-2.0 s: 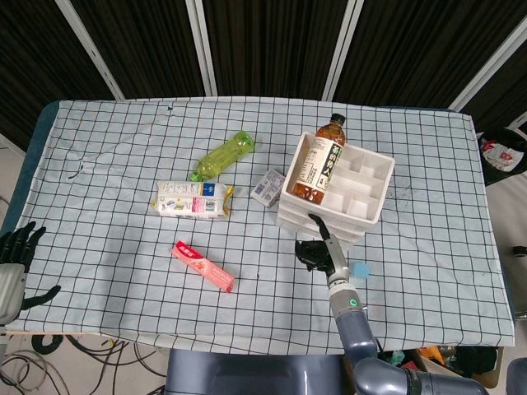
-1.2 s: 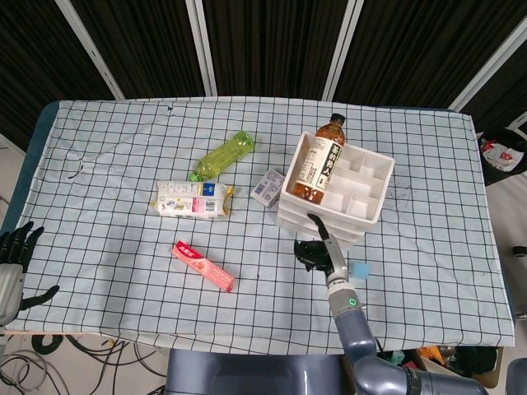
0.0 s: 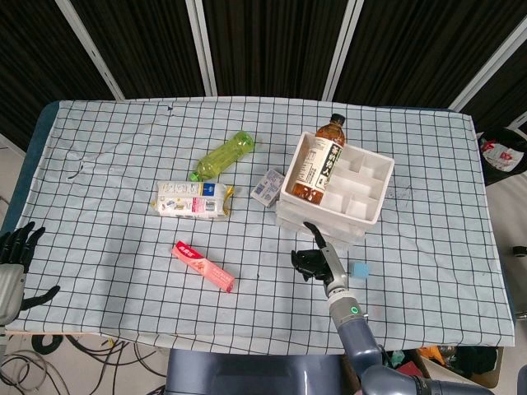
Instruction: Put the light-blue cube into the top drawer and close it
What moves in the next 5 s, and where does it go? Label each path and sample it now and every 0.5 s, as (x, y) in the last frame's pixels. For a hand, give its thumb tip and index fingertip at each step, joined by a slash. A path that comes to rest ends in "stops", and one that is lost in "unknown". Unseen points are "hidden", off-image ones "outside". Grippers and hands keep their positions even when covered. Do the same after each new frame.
clear plastic top drawer: (329, 202) (325, 212) (323, 218) stops
right robot hand: (293, 251)/(305, 223) (289, 263)/(300, 234) (284, 273)/(296, 237) (292, 283)/(301, 247) (314, 314)/(316, 274) (347, 302)/(349, 263) (364, 295)/(364, 262) (363, 288)/(364, 256) (363, 284)/(365, 254) (360, 283)/(362, 260) (353, 285)/(356, 267)

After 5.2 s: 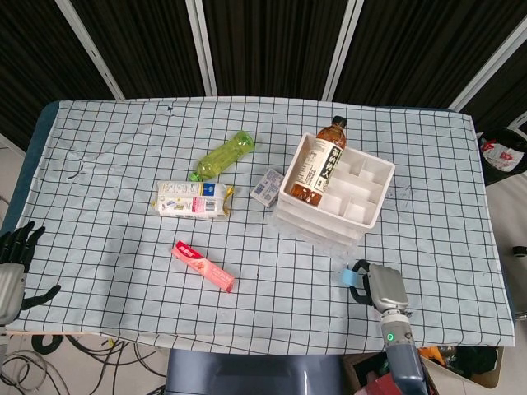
light-blue cube: (349, 277) (353, 290) (354, 280) (351, 254) (346, 239) (342, 237) (338, 239) stops
right robot hand: (351, 286)/(354, 270) (356, 300)/(358, 282) (358, 290)/(360, 271) (354, 265)/(358, 245) (349, 250)/(353, 230) (345, 247)/(348, 228) (342, 249)/(344, 223) (333, 270)/(341, 260) (312, 285)/(324, 289) (290, 289)/(301, 293) (278, 282)/(288, 286)

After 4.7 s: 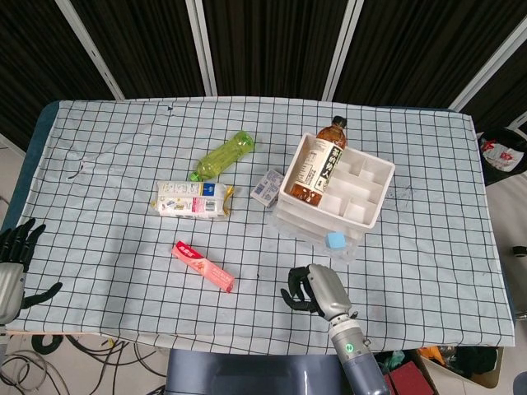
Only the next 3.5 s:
light-blue cube: (335, 240) (335, 240) (341, 233) (343, 225) hidden hidden hidden hidden
clear plastic top drawer: (323, 218) (323, 218) (327, 210) (329, 202) (333, 194) stops
right robot hand: (282, 290)/(292, 295) (276, 276)/(286, 280) (282, 254)/(291, 259) (295, 241)/(303, 246) (300, 234)/(308, 239) (302, 233)/(310, 238) (312, 258)/(321, 263) (381, 274)/(387, 276)

